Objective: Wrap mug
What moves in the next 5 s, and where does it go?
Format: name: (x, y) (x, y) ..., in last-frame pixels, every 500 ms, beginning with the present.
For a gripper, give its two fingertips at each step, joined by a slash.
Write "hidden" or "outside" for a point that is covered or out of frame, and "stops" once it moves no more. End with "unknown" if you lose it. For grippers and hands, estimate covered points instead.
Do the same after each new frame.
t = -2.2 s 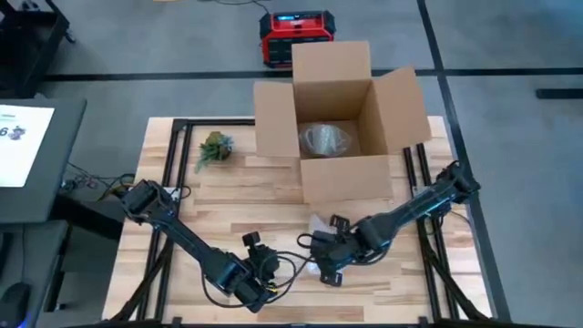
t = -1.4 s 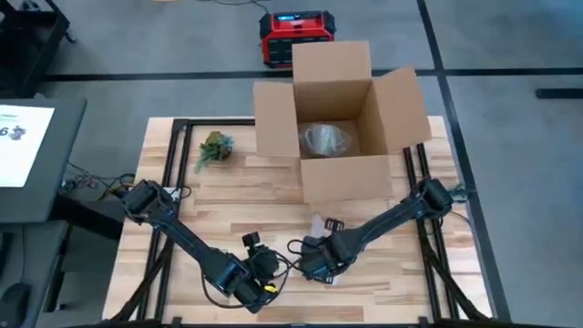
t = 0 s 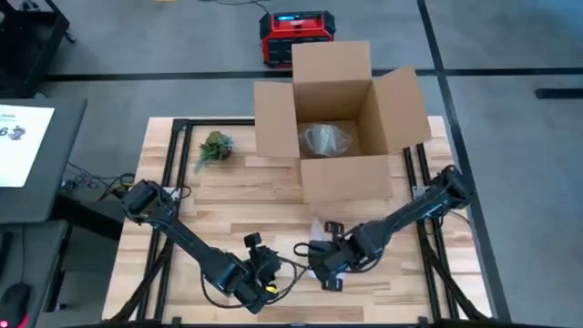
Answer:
bubble-wrapped red mug: (322, 251) (322, 251) (323, 250) (325, 250) (325, 250) (326, 249) (326, 247) (327, 244) (327, 234) (325, 190) (327, 99)
left gripper: (278, 258)/(280, 262) (278, 258)/(280, 262) (278, 258)/(280, 262) (278, 258)/(280, 262) (279, 258)/(281, 262) (279, 258)/(281, 263) (279, 258)/(282, 263) (279, 258)/(283, 264) (277, 257)/(281, 265) (263, 255)/(267, 266) (258, 253)/(263, 264)
right gripper: (315, 241)/(315, 262) (316, 240)/(316, 262) (318, 240)/(318, 262) (320, 242)/(320, 263) (319, 239)/(319, 261) (320, 238)/(321, 261) (321, 239)/(324, 261) (322, 240)/(327, 261) (324, 232)/(329, 254) (334, 190)/(330, 219) (322, 101)/(321, 123)

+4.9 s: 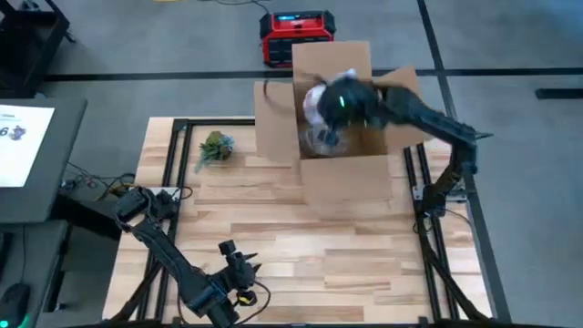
bubble-wrapped red mug: (327, 99) hidden hidden hidden (314, 169) (314, 169) (314, 169) (314, 169) (311, 175) (305, 189) (298, 203)
bubble-wrapped white mug: (324, 140) (324, 140) (324, 148) (325, 157) (324, 168) (324, 168) (324, 168) (324, 168) (322, 172) (315, 182) (309, 192)
cardboard box: (338, 124) (338, 124) (334, 130) (331, 141) (329, 150) (329, 150) (329, 150) (328, 151) (326, 156) (321, 170) (316, 183)
left gripper: (258, 253)/(262, 264) (260, 253)/(264, 263) (264, 247)/(269, 257) (267, 251)/(272, 261) (264, 252)/(268, 262) (260, 238)/(265, 248) (253, 210)/(260, 221) (246, 195)/(255, 206) (242, 195)/(252, 205) (248, 214)/(256, 221) (255, 233)/(259, 237)
right gripper: (324, 96)/(322, 118) (314, 121)/(313, 142) (307, 136)/(307, 155) (304, 147)/(309, 166) (308, 144)/(317, 169) (345, 129)/(351, 165) (384, 154)/(389, 184) (395, 151)/(395, 174) (387, 171)/(388, 182) (381, 201)/(382, 209) (376, 232)/(376, 237)

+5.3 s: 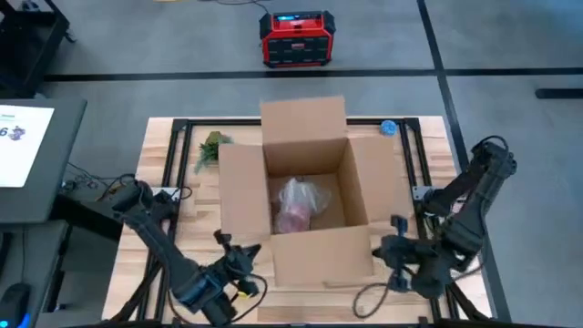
cardboard box: (312, 190) (314, 190) (315, 190) (315, 195) (314, 202) (316, 201) (319, 191) (319, 189) (319, 186) (322, 180) (322, 173)
left gripper: (259, 244)/(261, 246) (254, 232)/(257, 234) (250, 219)/(252, 222) (265, 220)/(268, 223) (278, 229)/(281, 231) (280, 229)/(281, 232) (279, 220)/(281, 223) (283, 226)/(285, 229) (287, 232)/(289, 235) (305, 199)/(308, 202) (317, 210)/(320, 214)
right gripper: (373, 251)/(373, 254) (375, 237)/(375, 241) (378, 224)/(378, 228) (364, 228)/(363, 231) (354, 237)/(354, 240) (359, 239)/(359, 242) (363, 232)/(363, 235) (364, 239)/(364, 242) (364, 246)/(364, 248) (365, 238)/(365, 241) (367, 207)/(367, 210)

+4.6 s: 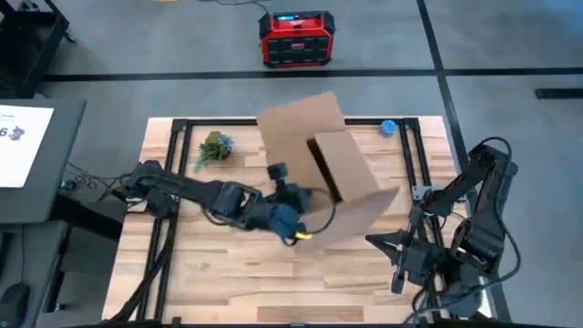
cardboard box: (322, 179) (322, 171) (301, 185) (300, 184) (295, 190) (290, 193) stops
left gripper: (310, 190)/(312, 194) (319, 215)/(322, 219) (325, 214)/(327, 217) (326, 193)/(328, 196) (318, 182)/(321, 186) (312, 176)/(315, 180) (301, 175)/(304, 178) (263, 182)/(265, 185) (213, 201)/(215, 204) (212, 205)/(215, 208) (224, 204)/(226, 208)
right gripper: (365, 236)/(365, 239) (368, 200)/(367, 202) (374, 169)/(373, 171) (368, 170)/(367, 173) (364, 172)/(364, 176) (356, 172)/(356, 176) (344, 171)/(343, 174) (335, 172)/(334, 175) (333, 172)/(332, 175) (336, 176)/(335, 179) (339, 182)/(338, 185)

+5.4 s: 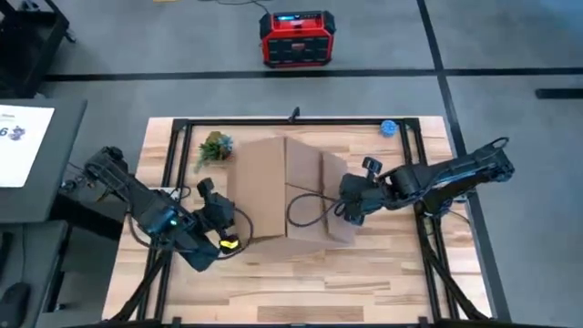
cardboard box: (289, 194) (289, 194) (274, 197) (259, 202) (244, 207) (232, 211) (235, 210) (246, 206) (265, 197) stops
left gripper: (234, 204)/(236, 208) (238, 200)/(240, 204) (250, 198)/(251, 201) (226, 221)/(229, 226) (203, 245)/(207, 250) (184, 263)/(189, 269) (182, 259)/(189, 264) (195, 251)/(203, 257) (230, 243)/(238, 252) (208, 246)/(217, 255) (206, 227)/(217, 233)
right gripper: (342, 186)/(341, 190) (348, 190)/(347, 194) (339, 192)/(338, 196) (328, 192)/(328, 195) (318, 191)/(318, 194) (310, 191)/(310, 193) (310, 191)/(310, 194) (315, 195)/(315, 197) (330, 202)/(330, 205) (349, 207)/(349, 210) (350, 207)/(350, 210)

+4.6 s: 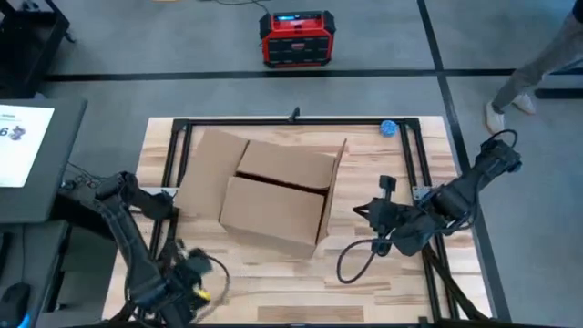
cardboard box: (268, 195) (268, 195) (275, 197) (282, 198) (287, 200) stops
left gripper: (200, 247)/(210, 256) (208, 221)/(219, 228) (213, 229)/(224, 234) (217, 236)/(229, 240) (226, 239)/(237, 241) (241, 234)/(247, 237) (256, 230)/(258, 232) stops
right gripper: (353, 208)/(353, 210) (350, 207)/(350, 210) (353, 202)/(352, 205) (355, 196)/(355, 200) (352, 195)/(352, 198) (341, 200)/(340, 203) (329, 204)/(329, 207) (325, 205)/(325, 208) stops

